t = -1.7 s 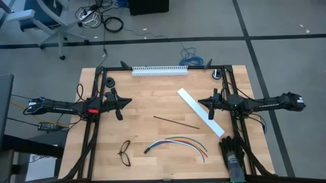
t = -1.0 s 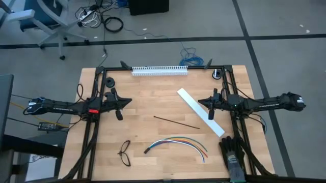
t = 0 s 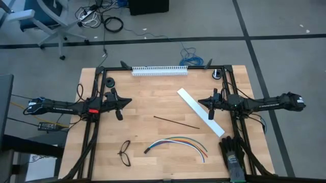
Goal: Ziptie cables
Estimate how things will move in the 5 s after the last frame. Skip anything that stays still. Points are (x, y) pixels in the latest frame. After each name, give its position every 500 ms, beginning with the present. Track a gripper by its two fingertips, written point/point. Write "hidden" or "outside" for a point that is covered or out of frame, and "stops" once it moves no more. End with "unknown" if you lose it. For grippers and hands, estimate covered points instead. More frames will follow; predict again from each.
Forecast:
robot's left gripper: (132, 100)/(132, 100) (132, 99)/(132, 99) (135, 98)/(135, 98) (141, 99)/(141, 99) (145, 100)/(145, 101) (146, 99)/(146, 99) (148, 100)/(149, 102) (150, 104)/(151, 106) (156, 103)/(157, 106) (155, 113)/(155, 115) (153, 112)/(153, 115)
robot's right gripper: (198, 101)/(198, 101) (198, 101)/(198, 101) (198, 101)/(198, 101) (198, 101)/(198, 101) (198, 101)/(198, 101) (198, 101)/(198, 101) (198, 98)/(198, 98) (193, 102)/(193, 102) (189, 101)/(189, 101) (186, 105)/(186, 105) (167, 110)/(168, 109)

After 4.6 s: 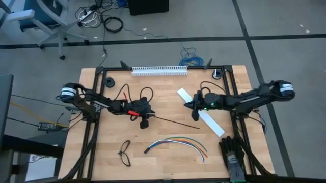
black zip tie: (176, 123) (176, 123) (176, 123) (175, 123) (175, 122) (175, 122) (175, 121) (176, 119) (176, 116) stops
robot's left gripper: (155, 113)/(155, 115) (151, 112)/(152, 114) (147, 112)/(148, 114) stops
robot's right gripper: (183, 105)/(183, 105) (164, 111)/(164, 109) (156, 117)/(156, 114) (156, 117)/(156, 115) (153, 118)/(153, 115) (154, 118)/(154, 116) (156, 118)/(156, 116) (159, 111)/(159, 111) (157, 108)/(157, 107) (153, 111)/(154, 107) (156, 109)/(156, 108)

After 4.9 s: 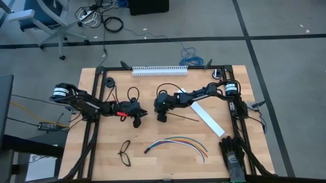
black zip tie: (177, 115) (174, 115) (172, 114) (170, 113) (170, 113) (169, 108) (177, 106) stops
robot's left gripper: (147, 112)/(148, 114) (149, 111)/(149, 113) (151, 106)/(152, 109) (150, 107)/(151, 109) (146, 108)/(147, 110) (144, 109)/(145, 111) (151, 106)/(152, 108) (167, 107)/(168, 109) (168, 104)/(169, 106) (171, 101)/(171, 104) (171, 102)/(172, 102)
robot's right gripper: (156, 110)/(156, 108) (152, 106)/(152, 106) (157, 99)/(157, 99) (153, 108)/(153, 107) (150, 110)/(150, 107) (147, 103)/(147, 103) (157, 97)/(157, 97) (162, 102)/(162, 102) stops

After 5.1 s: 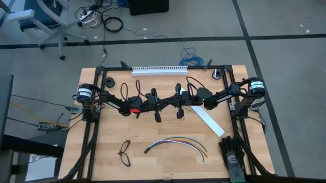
black zip tie: (177, 106) (177, 111) (175, 118) (170, 121) (169, 119) stops
robot's left gripper: (172, 102)/(172, 102) (171, 105)/(171, 105) (170, 112)/(170, 112) (165, 111)/(165, 111) (165, 109)/(165, 109) (165, 103)/(165, 103) stops

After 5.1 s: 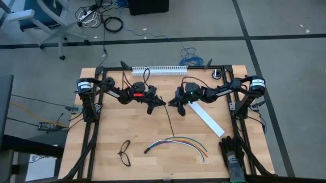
black zip tie: (168, 116) (168, 117) (166, 117) (164, 116) (164, 115) (164, 113) (164, 110) (164, 108) stops
robot's left gripper: (166, 104)/(166, 104) (165, 106)/(165, 106) (164, 107)/(164, 107) (162, 104)/(162, 104) (163, 101)/(163, 101) (163, 99)/(163, 99) (162, 95)/(162, 95) (162, 95)/(162, 95) (165, 98)/(165, 98) (167, 97)/(167, 97) (168, 96)/(168, 96)
robot's right gripper: (168, 106)/(168, 104) (170, 115)/(170, 113) (176, 110)/(176, 110) (169, 109)/(169, 109) (163, 109)/(162, 109) (163, 114)/(162, 114) stops

